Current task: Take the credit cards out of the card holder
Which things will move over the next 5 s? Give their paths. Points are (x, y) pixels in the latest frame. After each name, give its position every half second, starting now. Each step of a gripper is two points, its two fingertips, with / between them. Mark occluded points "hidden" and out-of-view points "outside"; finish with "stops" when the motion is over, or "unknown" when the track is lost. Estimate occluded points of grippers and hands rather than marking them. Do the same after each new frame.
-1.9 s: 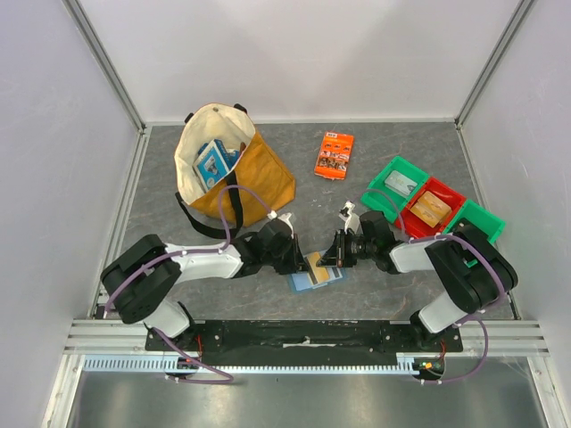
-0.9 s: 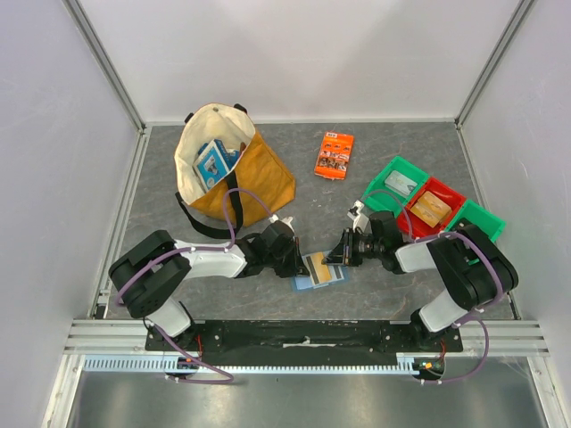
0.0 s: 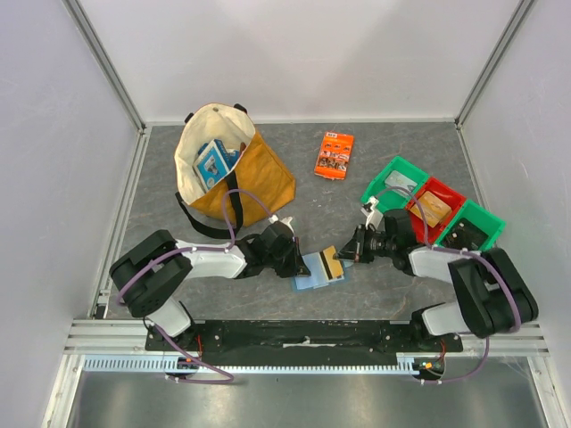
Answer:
gold credit card: (331, 263) (338, 240) (315, 238) (304, 243) (300, 240) (291, 236) (285, 232) (285, 229) (286, 227) (286, 228) (299, 226)
robot's left gripper: (309, 274)/(309, 274) (289, 261)/(308, 258) (276, 230)/(296, 223) (279, 232)/(296, 225) (291, 234)/(291, 234) (278, 232)/(278, 232) (273, 225)/(273, 225) (276, 223)/(276, 223) (274, 223)/(274, 223) (275, 222)/(275, 222) (269, 225)/(274, 226)
robot's right gripper: (335, 256)/(335, 256) (347, 232)/(347, 232) (318, 236)/(318, 236) (298, 245)/(298, 245) (294, 246)/(294, 246) (304, 226)/(318, 215) (304, 233)/(310, 226) (300, 233)/(302, 229) (306, 231)/(309, 227) (297, 235)/(298, 233) (303, 228)/(303, 228)

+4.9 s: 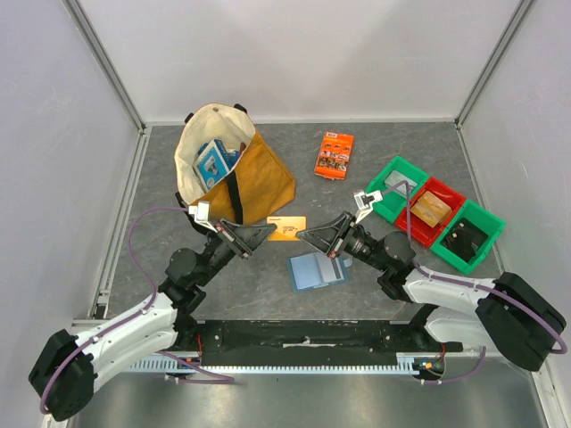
gold credit card: (286, 228) (329, 221) (372, 214) (414, 207) (432, 205) stops
robot's left gripper: (274, 224)/(275, 224) (230, 205)/(252, 205) (209, 227)/(239, 229) (204, 228)/(234, 230) (203, 229)/(233, 230) (212, 230)/(241, 233) (249, 242)/(270, 243) (283, 257)/(305, 259) (300, 265)/(308, 266) (302, 271)/(304, 271) (303, 272)/(304, 272)
robot's right gripper: (298, 232)/(298, 232) (339, 208)/(339, 208) (426, 205)/(426, 205) (441, 204)/(441, 204) (436, 201)/(443, 211) (422, 186)/(439, 197) (340, 222)/(355, 221) (330, 256)/(342, 254) (331, 258)/(341, 257) (330, 261)/(338, 260) (328, 260)/(333, 259)

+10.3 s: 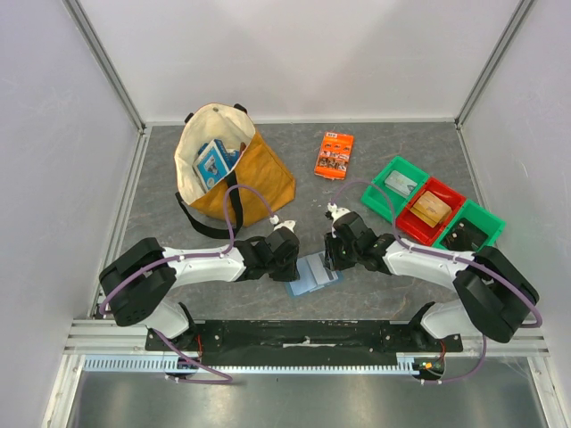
silver credit card: (322, 268) (322, 268) (322, 268) (319, 268) (309, 267) (303, 272) (301, 274) stops
robot's left gripper: (298, 277)/(298, 277) (298, 277)/(298, 277) (298, 277)/(298, 277) (298, 278)/(298, 278) (295, 277)/(295, 277) (283, 277)/(286, 276) (290, 266)/(295, 265) (287, 267)/(290, 267) (292, 276)/(292, 276) stops
robot's right gripper: (325, 264)/(330, 262) (325, 263)/(331, 262) (325, 264)/(331, 262) (322, 264)/(326, 263) (307, 267)/(310, 265) (301, 272)/(307, 269) (299, 272)/(308, 267) (298, 265)/(306, 261) (309, 268)/(313, 267) (305, 269)/(306, 269) (305, 270)/(306, 270)

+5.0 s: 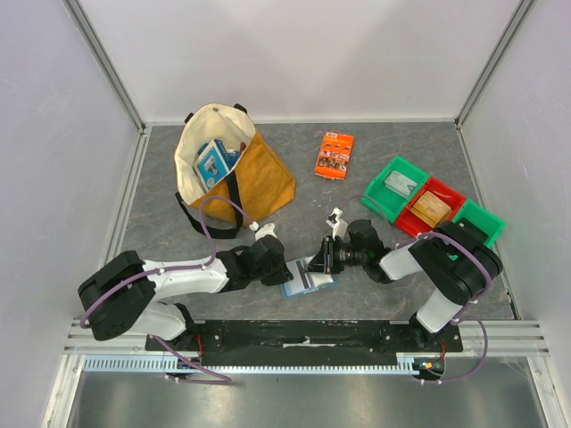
silver credit card: (299, 276) (299, 276) (301, 275) (301, 273) (303, 272) (308, 271) (309, 271) (309, 271) (317, 261) (328, 245) (328, 237)
robot's left gripper: (291, 277)/(291, 277) (286, 279)/(286, 279) (287, 279)/(287, 279) (287, 278)/(287, 278) (287, 279)/(287, 279) (288, 278)/(288, 278) (295, 271)/(296, 271) (298, 276)/(298, 276) (295, 276)/(295, 276) (278, 267)/(297, 269) (288, 244)/(310, 263)
robot's right gripper: (304, 270)/(306, 270) (305, 271)/(307, 271) (305, 270)/(306, 270) (305, 269)/(307, 269) (306, 268)/(306, 268) (317, 265)/(317, 265) (317, 266)/(317, 266) (316, 268)/(317, 268) (324, 262)/(324, 262) (334, 242)/(334, 242) (335, 234)/(335, 234)

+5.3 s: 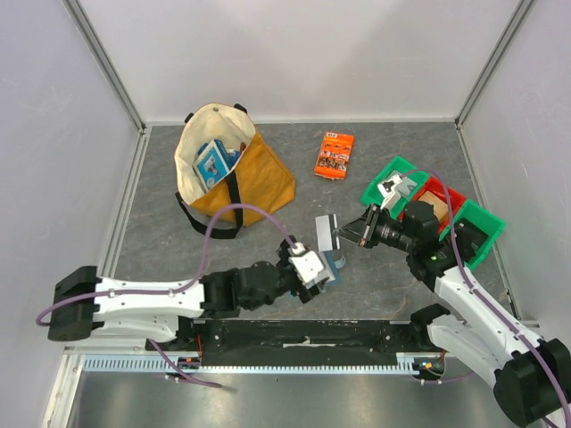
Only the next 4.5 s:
silver credit card: (327, 233) (328, 232) (328, 229) (324, 231) (316, 238) (312, 238) (315, 230) (339, 212) (389, 185) (403, 178)
robot's left gripper: (310, 246)/(328, 275) (327, 238)/(337, 253) (332, 239)/(332, 239) (316, 226)/(316, 226) (300, 233)/(300, 233) (305, 241)/(305, 241) (309, 239)/(309, 239) (259, 223)/(280, 231) (247, 237)/(271, 242) (249, 239)/(273, 245)
robot's right gripper: (334, 231)/(334, 231) (335, 231)/(335, 231) (338, 230)/(340, 231) (338, 222)/(347, 218) (337, 227)/(344, 215) (330, 235)/(331, 225) (326, 235)/(326, 235) (336, 210)/(336, 210) (403, 181)/(403, 181) (406, 180)/(406, 180)

